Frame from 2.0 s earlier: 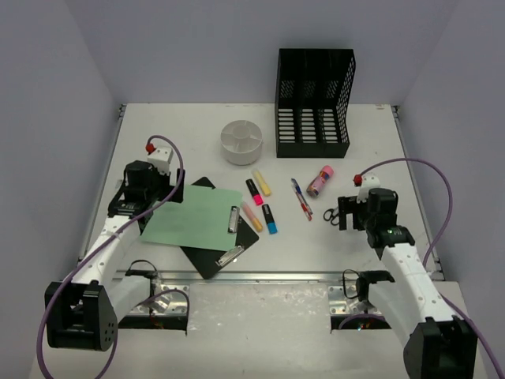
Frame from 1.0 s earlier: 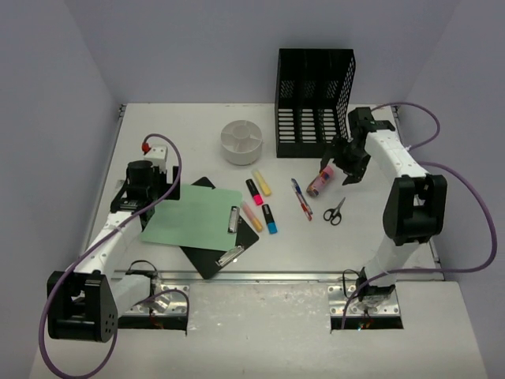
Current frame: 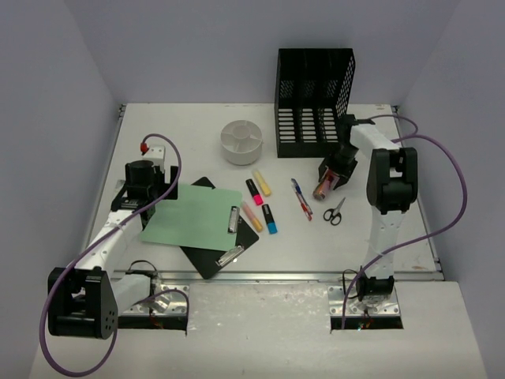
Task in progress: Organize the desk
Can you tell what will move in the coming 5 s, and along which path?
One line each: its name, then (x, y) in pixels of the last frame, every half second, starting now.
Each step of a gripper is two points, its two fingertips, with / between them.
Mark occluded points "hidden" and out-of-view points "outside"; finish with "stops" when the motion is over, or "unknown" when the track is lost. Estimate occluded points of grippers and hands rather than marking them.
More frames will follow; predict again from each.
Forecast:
pink-capped tube of markers: (326, 183) (334, 192) (310, 139) (266, 120) (238, 113) (238, 115) (239, 119) (240, 128) (241, 134) stops
robot's left gripper: (142, 183)/(170, 187) (142, 183)/(170, 187) (149, 180)/(177, 186) (157, 184)/(184, 189) (156, 185)/(182, 189) (157, 186)/(182, 189) (157, 186)/(183, 190) (158, 186)/(183, 190) (156, 186)/(182, 190) (155, 174)/(181, 179) (156, 174)/(181, 179)
robot's right gripper: (322, 181)/(334, 188) (327, 191)/(336, 196) (316, 133)/(326, 134) (256, 118)/(265, 113) (231, 114)/(240, 108) (231, 115)/(240, 110) (232, 122)/(240, 116) (231, 123)/(243, 117) (233, 117)/(249, 107) (294, 162)/(298, 159) (303, 194)/(305, 193)

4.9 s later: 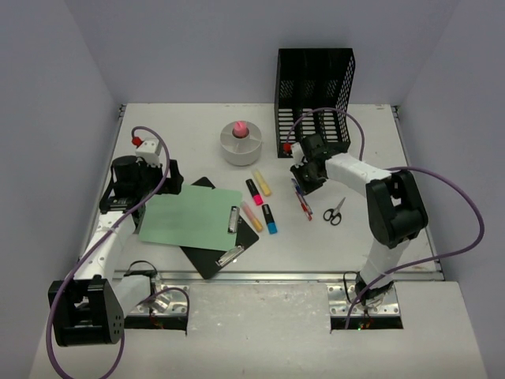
blue pen: (301, 196) (301, 196) (303, 184) (280, 157) (245, 156) (229, 163) (225, 160) (214, 138) (202, 111) (208, 102) (216, 101)
robot's left gripper: (155, 174)/(181, 179) (156, 175)/(182, 180) (157, 175)/(182, 180) (180, 153)/(199, 159) (204, 150)/(213, 151) (213, 142)/(218, 142) (216, 143)/(219, 143) (215, 139)/(215, 138) (194, 90)/(195, 90) (201, 85)/(202, 85) (214, 84)/(215, 84)
robot's right gripper: (302, 194)/(305, 192) (302, 197)/(304, 195) (304, 194)/(304, 194) (285, 144)/(285, 144) (243, 154)/(243, 154) (228, 163)/(228, 163) (225, 164)/(225, 164) (220, 170)/(234, 158) (280, 164)/(297, 161) (290, 174)/(307, 171) (290, 174)/(308, 171)

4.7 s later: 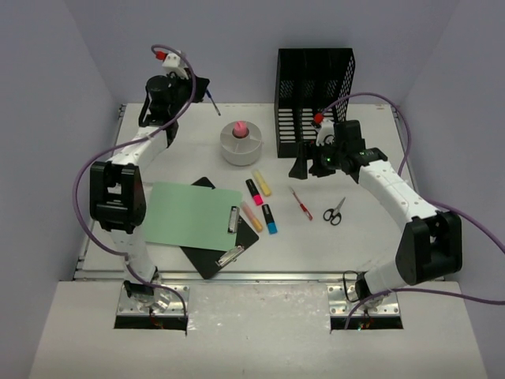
blue pen: (211, 98) (220, 104) (226, 110) (223, 118) (221, 125) (225, 130) stops
red pen: (301, 203) (301, 203) (301, 203) (301, 203) (301, 203) (301, 203) (301, 202) (299, 201) (285, 198) (272, 198) (268, 204)
robot's left gripper: (207, 79)/(208, 79) (219, 87)/(219, 87) (224, 90)/(225, 90) (225, 100)/(227, 100) (219, 113)/(231, 112) (171, 70)/(190, 69) (165, 109)/(184, 111) (170, 129)/(189, 137) (221, 179)/(224, 198) (269, 210)/(263, 221) (279, 211)/(274, 219)
robot's right gripper: (290, 174)/(307, 171) (290, 176)/(307, 173) (290, 177)/(307, 174) (290, 178)/(308, 175) (298, 188)/(313, 184) (306, 202)/(315, 198) (303, 209)/(310, 205) (297, 196)/(297, 196) (278, 181)/(278, 181) (269, 192)/(269, 192) (266, 198)/(266, 198)

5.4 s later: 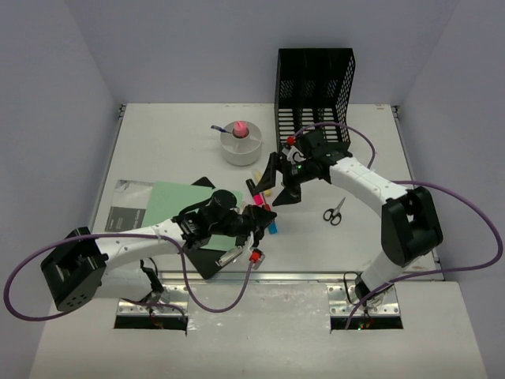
blue pen: (226, 132) (226, 132) (226, 132) (226, 132) (226, 132) (226, 135) (227, 140) (229, 142) stops
red pen: (267, 205) (271, 177) (213, 99) (214, 103) (224, 111) (227, 116) (230, 122) (226, 127) stops
robot's left gripper: (277, 218)/(277, 219) (273, 169)/(274, 170) (202, 73)/(204, 73) (216, 87)/(217, 87) (221, 92)/(222, 92) (223, 99)/(224, 99) (226, 102)/(230, 103) (220, 90)/(228, 91) (186, 88)/(202, 91) (187, 119)/(202, 123) (187, 121)/(203, 126)
robot's right gripper: (255, 193)/(271, 204) (277, 139)/(298, 142) (305, 141)/(328, 144) (305, 149)/(328, 153) (305, 151)/(328, 154) (306, 159)/(328, 161) (309, 166)/(333, 167) (310, 171)/(333, 171) (327, 198)/(341, 198) (337, 212)/(344, 213) (336, 214)/(342, 215)

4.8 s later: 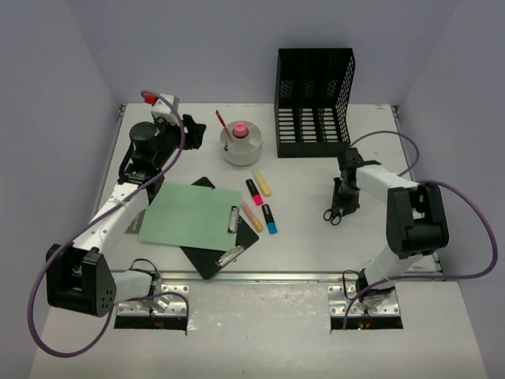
black-handled scissors: (335, 212) (335, 212) (325, 211) (305, 197) (293, 210) (285, 222) (284, 225) (282, 226) (277, 230) (251, 174) (214, 90)
robot's left gripper: (187, 121)/(203, 125) (187, 121)/(203, 126) (189, 124)/(205, 129) (240, 160)/(242, 176) (278, 232)/(268, 242) (286, 227)/(277, 235) (287, 230)/(284, 233) (287, 234)/(287, 234) (281, 238)/(281, 238) (270, 170)/(271, 171) (207, 73)/(207, 73)
robot's right gripper: (336, 213)/(341, 214) (338, 220)/(343, 220) (334, 220)/(334, 220) (311, 204)/(311, 204) (299, 218)/(299, 218) (292, 231)/(292, 231) (290, 233)/(290, 233) (289, 232)/(290, 233) (283, 203)/(298, 205) (314, 163)/(334, 163) (313, 171)/(333, 173)

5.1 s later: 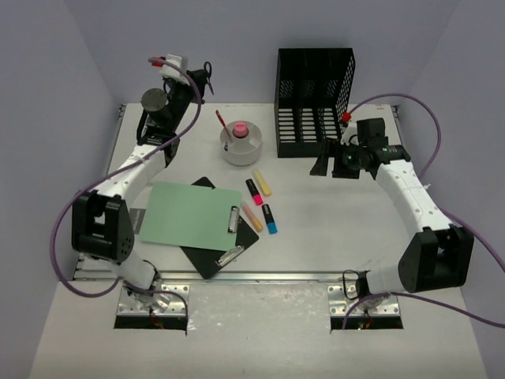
black-handled scissors: (208, 77) (234, 88) (239, 98) (239, 110) (237, 128) (234, 132) stops
blue-capped black highlighter: (269, 219) (269, 219) (269, 219) (269, 219) (269, 219) (269, 219) (269, 219) (269, 219) (269, 219) (273, 212) (276, 204)
robot's left gripper: (206, 71)/(206, 71) (235, 82)/(235, 82) (238, 91)/(239, 91) (239, 103)/(239, 103) (238, 105)/(240, 108) (222, 57)/(233, 66) (184, 93)/(200, 103) (185, 135)/(200, 142) (186, 140)/(201, 147) (187, 144)/(202, 151) (203, 153)/(213, 166)
robot's right gripper: (312, 172)/(331, 175) (309, 176)/(328, 179) (307, 177)/(325, 180) (306, 180)/(324, 183) (305, 181)/(323, 185) (295, 188)/(312, 187) (284, 209)/(299, 205) (276, 216)/(292, 213) (270, 218)/(285, 216) (269, 218)/(279, 217) (276, 215)/(280, 215)

